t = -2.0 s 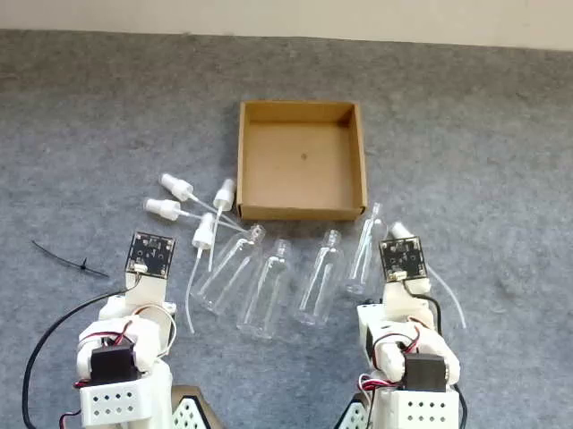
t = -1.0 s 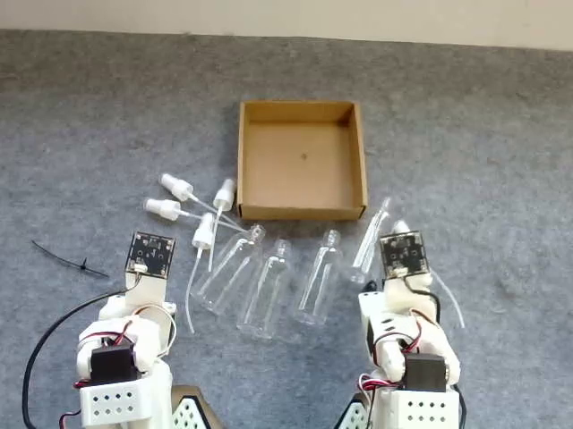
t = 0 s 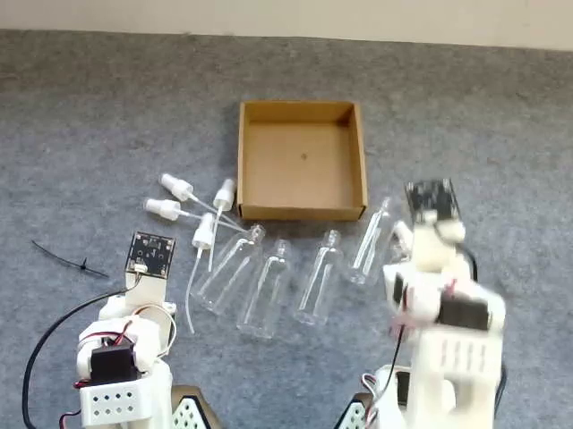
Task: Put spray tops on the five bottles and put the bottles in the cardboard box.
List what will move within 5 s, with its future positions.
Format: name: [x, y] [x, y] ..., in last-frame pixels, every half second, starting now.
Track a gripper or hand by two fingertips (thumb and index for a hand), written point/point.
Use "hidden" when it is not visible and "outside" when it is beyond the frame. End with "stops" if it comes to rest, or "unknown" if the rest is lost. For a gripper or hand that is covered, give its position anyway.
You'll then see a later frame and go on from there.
white spray top with tube: [424, 262] hidden hidden hidden hidden hidden hidden [452, 240] [452, 240] hidden hidden
clear plastic bottle: hidden hidden [407, 284] hidden hidden hidden hidden hidden hidden [441, 272] [441, 273]
right gripper: [405, 266]/[421, 264] [400, 268]/[419, 265] [396, 269]/[418, 266] [400, 266]/[423, 263] [411, 259]/[432, 258] [422, 253]/[440, 252] [434, 232]/[451, 233] [444, 210]/[460, 214] [446, 215]/[461, 218] [464, 166]/[476, 170] [254, 141]/[267, 136]

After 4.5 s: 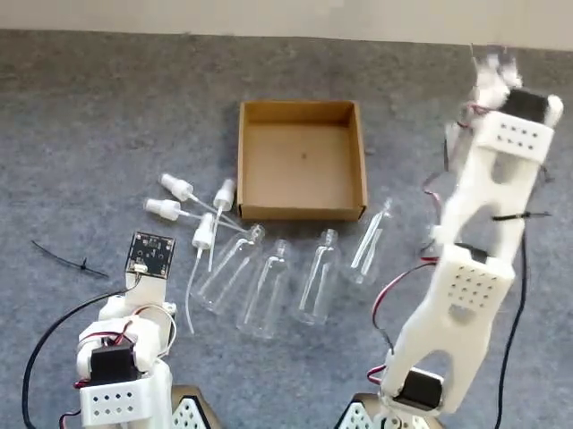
left gripper: [156, 308]/[149, 308] [156, 308]/[149, 308] [156, 308]/[149, 308] [156, 308]/[149, 308] [156, 308]/[149, 308] [156, 308]/[149, 308] [156, 308]/[149, 308] [151, 305]/[144, 305] [113, 278]/[104, 278] [80, 225]/[64, 230] [124, 213]/[107, 226]
right gripper: [464, 166]/[476, 170] [254, 141]/[267, 136] [191, 204]/[201, 195] [220, 172]/[239, 161] [403, 195]/[424, 189] [417, 235]/[441, 231] [428, 264]/[456, 262] [428, 256]/[459, 254] [428, 266]/[461, 255] stops

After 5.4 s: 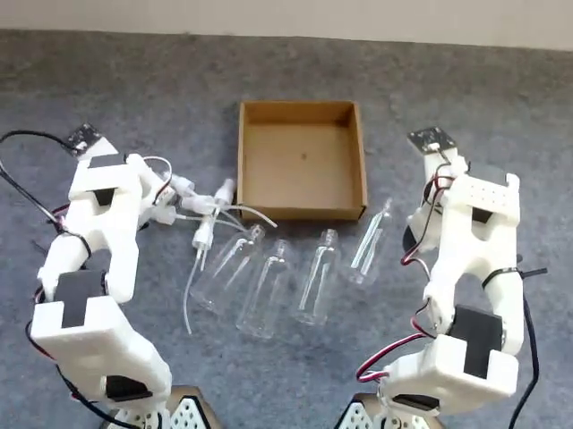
white spray top with tube: [181, 217] [176, 231] [148, 163] [134, 126] [228, 98] [289, 107] [320, 120] [297, 86] [276, 101] stops
white spray top with tube: [216, 214] [212, 213] [233, 213] [233, 213] [233, 213] hidden hidden hidden [233, 213] stops
clear plastic bottle: hidden hidden hidden [394, 227] [311, 244] [307, 249] [310, 250] [318, 248] [350, 241] hidden hidden
clear plastic bottle: [228, 271] [220, 293] stops
left gripper: [159, 204]/[141, 223] [156, 211]/[145, 223] [137, 137]/[125, 147] [139, 89]/[117, 94] [241, 73]/[207, 71] [301, 86]/[275, 81] [332, 109]/[317, 105] [302, 109]/[295, 107] [208, 89]/[199, 89] [123, 143]/[112, 144] [118, 187]/[106, 189]
right gripper: [427, 266]/[457, 254] [427, 266]/[457, 254] [419, 258]/[450, 246] [374, 220]/[413, 208] [287, 230]/[329, 213] [282, 239]/[322, 218] [284, 241]/[324, 218] [292, 240]/[332, 216] [335, 234]/[375, 210] [392, 225]/[430, 214] [406, 240]/[442, 232]

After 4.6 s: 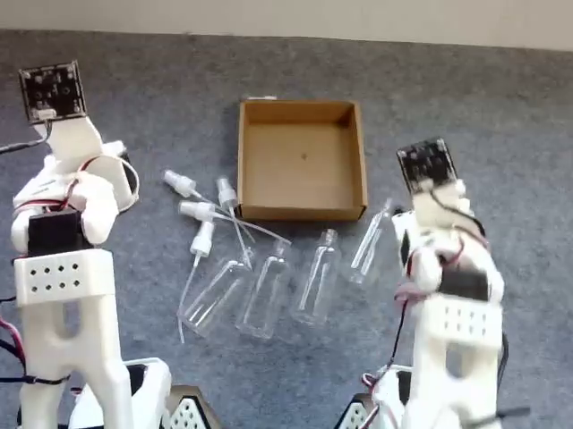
left gripper: [106, 154]/[95, 156] [121, 196]/[108, 198] [137, 238]/[122, 240] [140, 224]/[114, 237] [143, 213]/[110, 233] [151, 231]/[116, 249] [157, 252]/[121, 266] [159, 273]/[127, 282] [160, 294]/[132, 297] [161, 302]/[134, 304] [161, 302]/[134, 304]
right gripper: [403, 223]/[441, 214] [407, 244]/[442, 236] [410, 264]/[444, 258] [414, 264]/[450, 263] [407, 261]/[446, 268] [404, 253]/[441, 270] [406, 253]/[439, 272] [404, 276]/[433, 287] [402, 299]/[427, 302] [401, 308]/[424, 308] [401, 308]/[424, 308]

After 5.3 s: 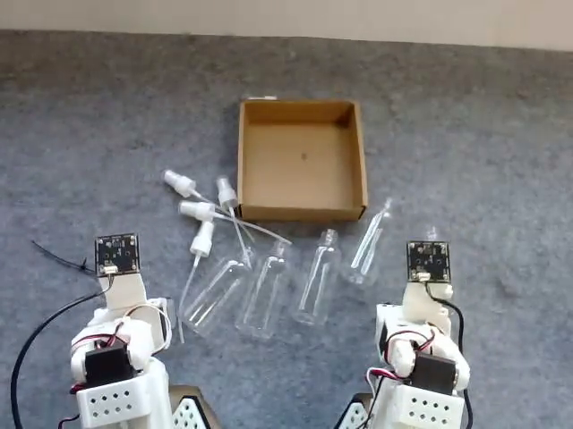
white spray top with tube: [276, 101] hidden hidden [267, 89] [172, 180] [139, 208] [129, 209] stops
human hand: outside outside [261, 104]/[252, 97] [251, 94]/[242, 84] [169, 156]/[172, 152] [176, 121]/[175, 107] outside outside outside outside outside

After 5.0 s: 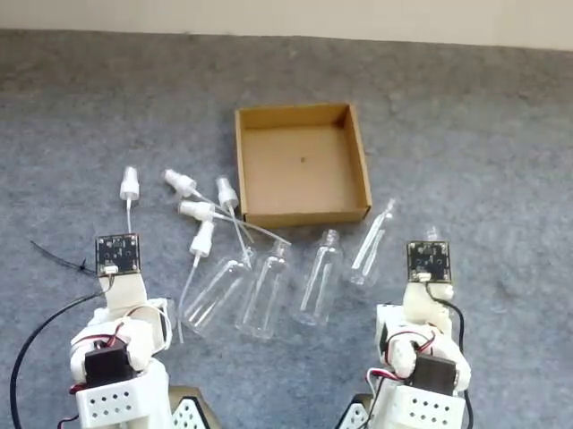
left gripper: [161, 302]/[134, 304] [161, 302]/[134, 304] [161, 302]/[134, 304] [161, 302]/[134, 304] [161, 302]/[134, 304] [161, 302]/[134, 304] [161, 302]/[134, 304] [165, 303]/[138, 304] [175, 304]/[147, 304] [185, 306]/[156, 304] [189, 304]/[155, 302]
right gripper: [401, 308]/[424, 308] [401, 308]/[424, 308] [401, 308]/[424, 308] [401, 308]/[424, 308] [401, 308]/[424, 308] [401, 308]/[424, 308] [401, 308]/[424, 308] [400, 303]/[425, 305] [398, 291]/[426, 296] [397, 279]/[428, 288] [401, 263]/[432, 275]

